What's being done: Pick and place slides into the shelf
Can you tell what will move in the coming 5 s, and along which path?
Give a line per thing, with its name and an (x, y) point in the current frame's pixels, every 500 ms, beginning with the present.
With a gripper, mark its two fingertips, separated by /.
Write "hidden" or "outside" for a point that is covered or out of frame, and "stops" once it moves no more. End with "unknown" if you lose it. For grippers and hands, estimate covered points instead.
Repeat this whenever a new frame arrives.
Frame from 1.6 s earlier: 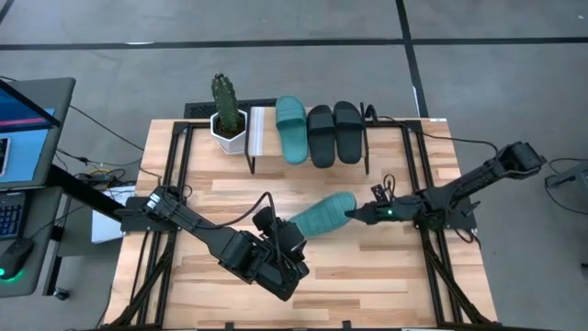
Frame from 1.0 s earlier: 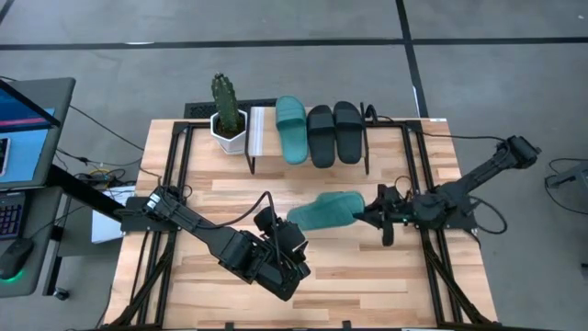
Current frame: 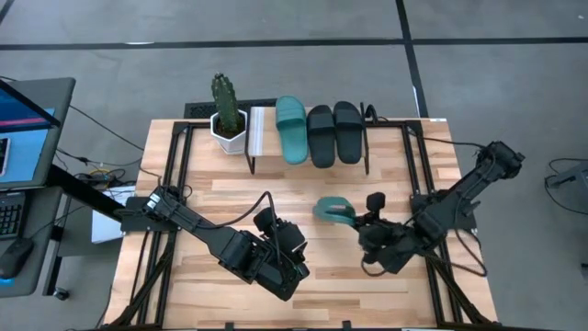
teal slide: (334, 211) (328, 202) (323, 195) (328, 205) (337, 231) (345, 239) stops
robot's left gripper: (296, 226)/(305, 241) (296, 227)/(305, 243) (295, 227)/(304, 243) (295, 227)/(304, 243) (295, 228)/(304, 244) (295, 228)/(304, 244) (297, 228)/(302, 245) (279, 219)/(281, 235) (288, 226)/(290, 243) (289, 230)/(290, 247) (286, 237)/(287, 254)
robot's right gripper: (346, 218)/(346, 216) (339, 211)/(339, 209) (337, 211)/(337, 210) (339, 217)/(339, 215) (355, 255)/(354, 250) (383, 259)/(380, 242) (365, 263)/(365, 261) (328, 261)/(328, 261) (336, 288)/(336, 288) (349, 292)/(349, 292) (369, 284)/(369, 284)

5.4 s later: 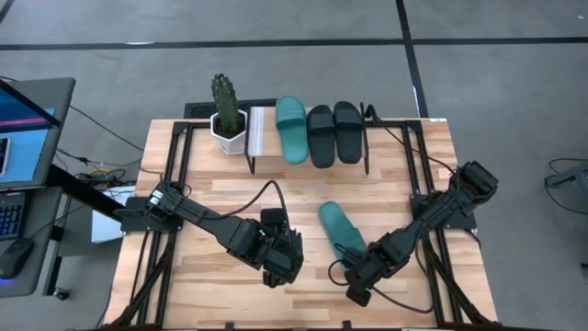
robot's left gripper: (284, 236)/(285, 254) (286, 232)/(287, 250) (287, 232)/(290, 249) (291, 233)/(294, 251) (296, 236)/(300, 253) stops
robot's right gripper: (359, 283)/(359, 283) (339, 286)/(339, 286) (323, 274)/(323, 274) (339, 282)/(339, 282) (374, 253)/(374, 253) (350, 269)/(350, 269) (376, 260)/(376, 260) (354, 278)/(354, 278) (356, 267)/(356, 267) (380, 236)/(380, 236) (377, 251)/(377, 251)

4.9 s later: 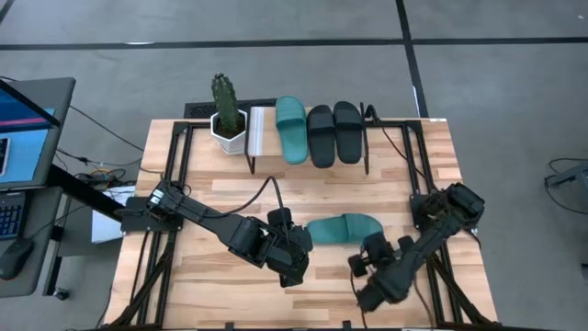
robot's left gripper: (299, 237)/(302, 254) (306, 235)/(308, 252) (292, 244)/(285, 260) (293, 242)/(282, 251) (321, 241)/(312, 254) (317, 234)/(307, 245) (305, 238)/(295, 248) (317, 233)/(305, 240) (314, 228)/(302, 234) (307, 231)/(303, 234) (302, 239)/(301, 240)
robot's right gripper: (377, 245)/(377, 245) (385, 264)/(385, 264) (392, 271)/(392, 271) (395, 266)/(395, 266) (397, 268)/(397, 268) (383, 271)/(383, 271) (380, 268)/(380, 268) (381, 270)/(381, 270) (384, 274)/(384, 274) (387, 275)/(387, 275) (389, 274)/(389, 274)

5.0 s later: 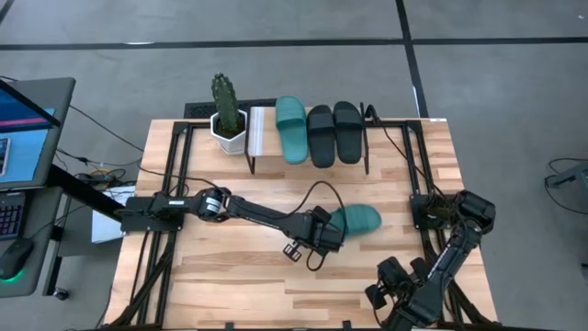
teal slide: (345, 223) (332, 225) (325, 228) (317, 231) (311, 232) (309, 214) (269, 166) (269, 145) (265, 120) (265, 129) (259, 129)
robot's left gripper: (302, 239)/(301, 240) (298, 249)/(298, 250) (281, 271)/(281, 271) (289, 275)/(289, 275) (298, 268)/(298, 268) (296, 254)/(296, 254) (261, 210)/(261, 210) (265, 188)/(265, 188) (265, 159)/(265, 159) (261, 163)/(261, 163) (256, 162)/(256, 162)
robot's right gripper: (389, 274)/(389, 274) (395, 279)/(395, 279) (395, 280)/(395, 280) (403, 265)/(403, 265) (400, 264)/(400, 264) (395, 273)/(395, 273) (393, 277)/(393, 277) stops

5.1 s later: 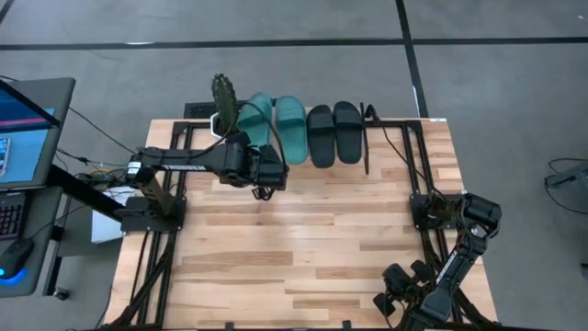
robot's left gripper: (255, 161)/(255, 161) (258, 155)/(258, 155) (264, 155)/(264, 155) (260, 162)/(260, 162) (262, 162)/(263, 163) (261, 159)/(265, 167) (257, 158)/(263, 174) (258, 167)/(266, 188) (230, 184)/(231, 208) (239, 173)/(240, 193) (239, 143)/(241, 160)
robot's right gripper: (390, 280)/(390, 280) (390, 279)/(390, 279) (390, 279)/(390, 279) (391, 281)/(391, 281) (391, 281)/(391, 281) (391, 282)/(391, 282) (391, 281)/(391, 281) (367, 267)/(367, 267) (331, 183)/(331, 183) (319, 127)/(319, 127) (308, 95)/(308, 95)

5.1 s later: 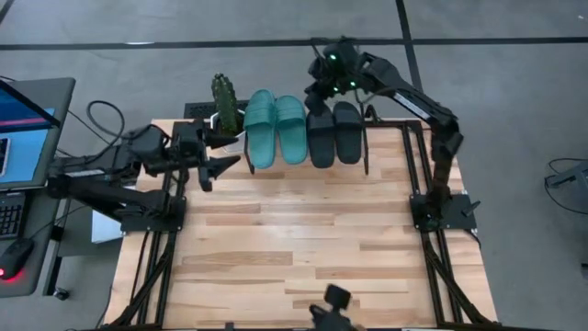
robot's left gripper: (239, 140)/(242, 157) (240, 132)/(245, 147) (246, 134)/(251, 148) stops
robot's right gripper: (305, 92)/(305, 92) (301, 98)/(301, 98) (298, 104)/(298, 104) (296, 105)/(296, 105) (295, 103)/(295, 103) (301, 108)/(301, 108) (305, 107)/(305, 107) (304, 101)/(304, 101) stops

